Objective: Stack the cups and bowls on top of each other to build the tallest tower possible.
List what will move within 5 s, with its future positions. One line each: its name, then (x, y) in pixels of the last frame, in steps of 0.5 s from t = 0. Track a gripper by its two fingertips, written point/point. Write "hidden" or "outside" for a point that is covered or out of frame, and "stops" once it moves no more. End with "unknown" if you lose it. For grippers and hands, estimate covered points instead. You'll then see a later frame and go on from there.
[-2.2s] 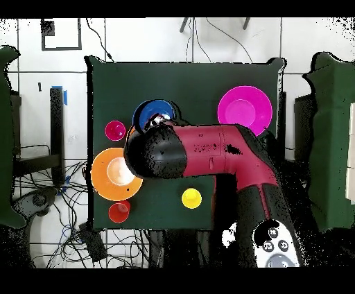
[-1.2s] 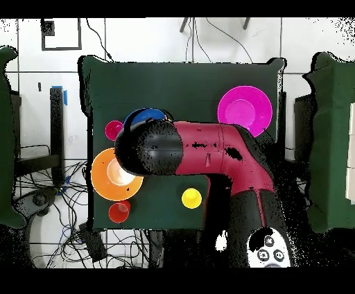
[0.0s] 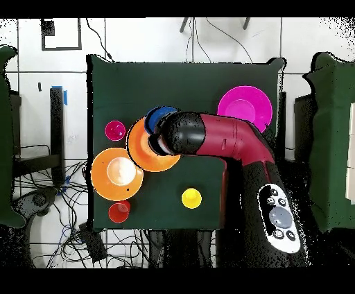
small blue bowl: (163, 124) (163, 121) (162, 115) (164, 108) (160, 112) hidden hidden hidden (161, 116) (158, 119) (158, 123)
gripper: (175, 131)/(175, 131) (176, 132)/(176, 132) (175, 122)/(175, 122) (177, 115)/(177, 115) (171, 119)/(171, 119) (166, 121)/(166, 121) (170, 122)/(170, 122) (173, 121)/(173, 121) (170, 123)/(170, 123) (166, 126)/(166, 126) (166, 131)/(166, 131)

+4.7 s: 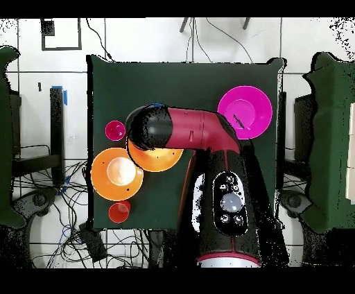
small blue bowl: (157, 120) (158, 124) (161, 125) (163, 125) (162, 128) (157, 130) (154, 128) (157, 128) (157, 132) (157, 138) (158, 142)
gripper: (165, 127)/(165, 127) (167, 132)/(167, 132) (170, 133)/(170, 133) (171, 132)/(171, 132) (170, 134)/(170, 134) (166, 137)/(166, 137) (161, 134)/(161, 134) (165, 134)/(165, 134) (167, 139)/(167, 139) (165, 142)/(165, 142) (160, 139)/(168, 148)

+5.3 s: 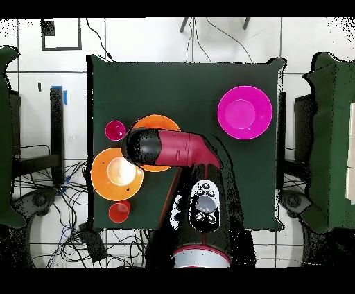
gripper: (157, 140)/(165, 149) (157, 140)/(165, 149) (160, 138)/(168, 147) (164, 135)/(172, 145) (196, 122)/(203, 134) (228, 110)/(234, 122) (235, 104)/(243, 113) (223, 102)/(231, 109) (211, 93)/(219, 100) (210, 81)/(219, 88) (214, 76)/(224, 82)

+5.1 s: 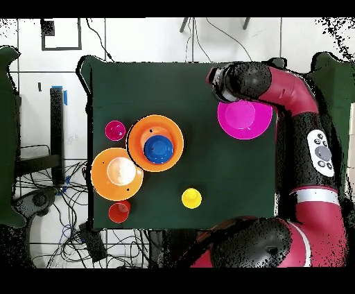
gripper: (214, 77)/(224, 82) (209, 84)/(219, 88) (206, 96)/(217, 99) (206, 104)/(217, 107) (207, 108)/(218, 111) (211, 106)/(221, 109) (214, 107)/(224, 109) (216, 106)/(226, 108) (216, 106)/(227, 108) (216, 107)/(227, 109) (214, 112)/(224, 114)

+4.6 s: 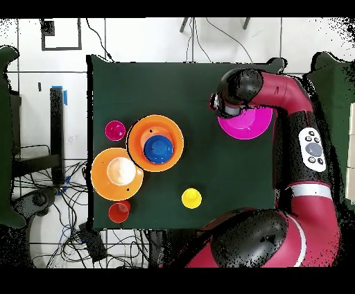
large magenta bowl: (245, 112) (245, 112) (245, 112) (245, 112) (245, 112) (247, 112) (248, 112) (245, 112) (237, 112) (229, 108) (222, 102)
gripper: (216, 108)/(226, 110) (214, 113)/(224, 115) (217, 116)/(227, 118) (218, 114)/(228, 116) (216, 111)/(226, 113) (221, 109)/(225, 110) (224, 109)/(226, 109) (224, 109)/(224, 109) (217, 107)/(217, 107) (209, 100)/(209, 100) (200, 90)/(200, 90)

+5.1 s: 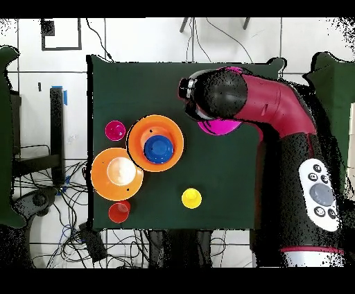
large magenta bowl: (221, 101) (213, 101) (203, 107) (192, 112) (184, 116) (176, 120) (170, 123) (167, 125) (168, 126) (165, 127) (159, 128)
gripper: (199, 89)/(199, 89) (189, 88)/(189, 88) (181, 91)/(181, 91) (171, 96)/(171, 96) (166, 99)/(166, 99) (161, 102)/(161, 102) (153, 106)/(153, 106) (152, 109)/(152, 109) (156, 111)/(156, 111) (154, 113)/(154, 113) (148, 116)/(148, 116)

